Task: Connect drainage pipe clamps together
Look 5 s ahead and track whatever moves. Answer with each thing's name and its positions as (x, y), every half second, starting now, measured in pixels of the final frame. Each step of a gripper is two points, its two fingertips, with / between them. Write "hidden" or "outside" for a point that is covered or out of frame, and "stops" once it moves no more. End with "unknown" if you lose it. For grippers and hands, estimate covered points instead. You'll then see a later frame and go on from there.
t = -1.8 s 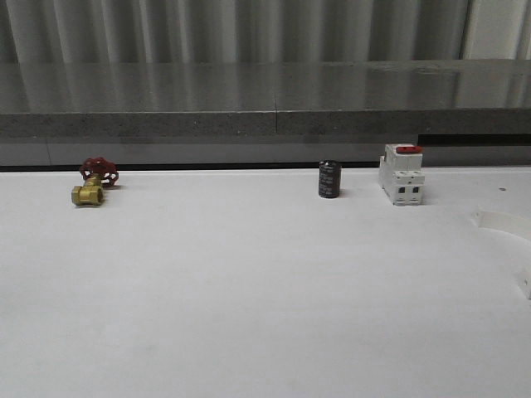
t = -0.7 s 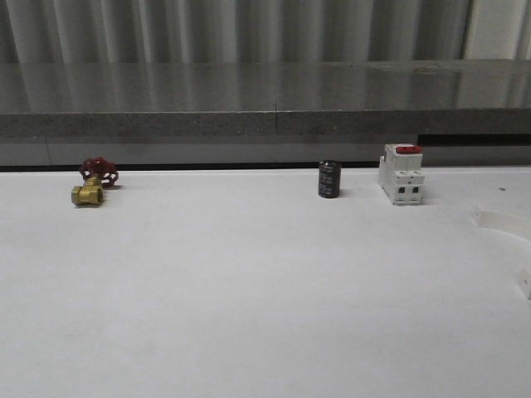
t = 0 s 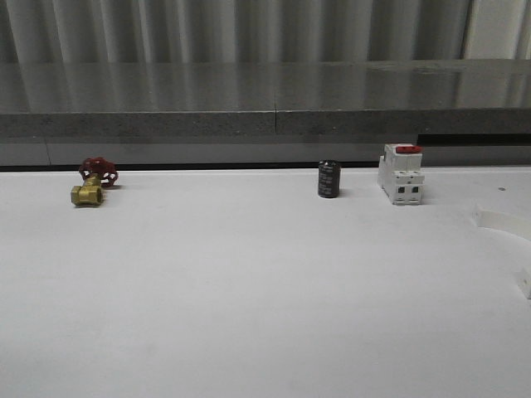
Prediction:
white half-ring pipe clamp: hidden hidden hidden hidden hidden hidden (50, 174) (145, 207) (177, 253) (176, 259) (176, 260)
robot's left gripper: outside outside outside outside outside outside outside (129, 223)/(146, 222) (144, 257)/(161, 256) (130, 260)/(175, 258) (107, 161)/(158, 160)

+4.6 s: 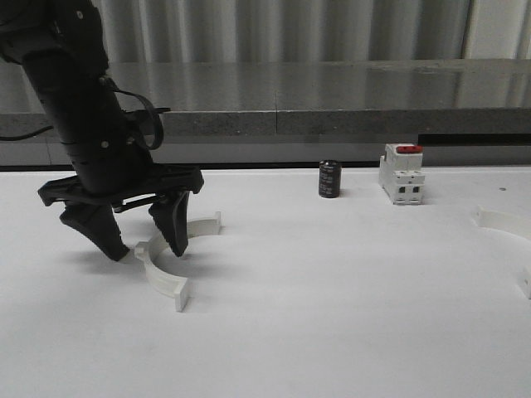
robot's left gripper: (128, 261)/(177, 258) (78, 127)/(131, 126) outside outside outside stops

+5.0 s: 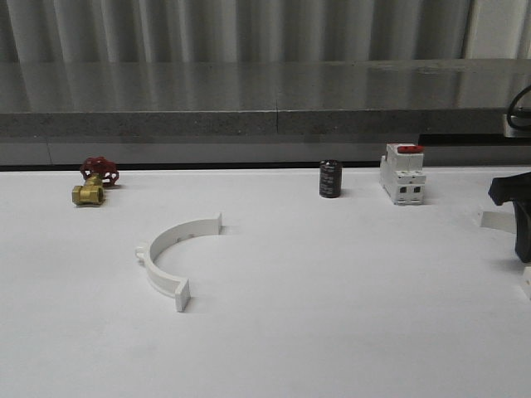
white half-ring pipe clamp: (528, 250) (505, 254) (411, 249) (316, 243) (270, 241) (260, 250) (253, 260) (245, 256) (240, 254) (239, 257) (239, 260)
robot's right gripper: outside outside (381, 210)/(401, 213) (313, 238)/(332, 240) (288, 243)/(307, 245) (280, 253)/(299, 255) (272, 262)/(292, 264) (268, 259)/(287, 262) (260, 257)/(279, 260) (257, 258)/(278, 262) (245, 257)/(281, 263)

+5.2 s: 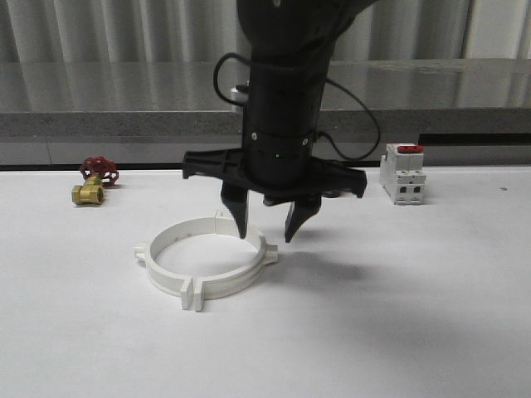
robot's right gripper: (247, 235)/(284, 240) (359, 118)/(401, 115) outside outside outside outside outside outside outside stops

